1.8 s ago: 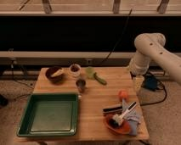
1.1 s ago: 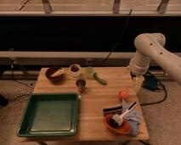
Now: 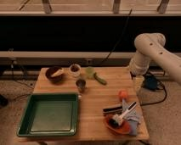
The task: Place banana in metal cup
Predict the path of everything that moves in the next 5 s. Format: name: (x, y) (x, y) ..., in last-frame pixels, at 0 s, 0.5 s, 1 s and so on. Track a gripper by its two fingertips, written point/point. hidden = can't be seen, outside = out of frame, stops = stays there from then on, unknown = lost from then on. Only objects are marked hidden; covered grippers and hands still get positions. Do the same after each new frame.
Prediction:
robot's right gripper: (135, 93)/(125, 77) (135, 93)/(125, 77) (135, 93)/(125, 77) (129, 91)/(119, 76) (118, 91)/(111, 75) (101, 89)/(96, 74) (94, 82)/(91, 68) (95, 82)/(92, 68) (90, 80)/(87, 65) (82, 77)/(80, 62) (78, 76)/(76, 61)

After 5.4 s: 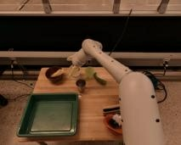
yellow banana: (58, 73) (58, 73) (58, 73) (58, 73) (58, 73) (57, 75) (55, 74) (53, 71) (57, 69) (64, 70) (72, 74)
robot's right gripper: (70, 77)/(68, 62) (64, 79)/(62, 64) (62, 79)/(59, 65) (62, 80)/(58, 66) (60, 77)/(58, 70) (60, 74)/(60, 73) (58, 73)/(58, 72) (57, 69)/(57, 68) (61, 68)/(61, 67) (71, 68)/(71, 67) (79, 70)/(79, 69)

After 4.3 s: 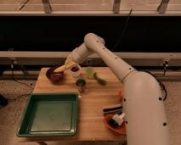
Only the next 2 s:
yellow banana: (61, 69) (69, 73) (77, 77) (80, 80) (80, 81)
robot's right gripper: (67, 67)/(67, 67) (77, 69)/(77, 68) (83, 76)/(82, 75) (86, 82)/(84, 76) (88, 88)/(83, 73)

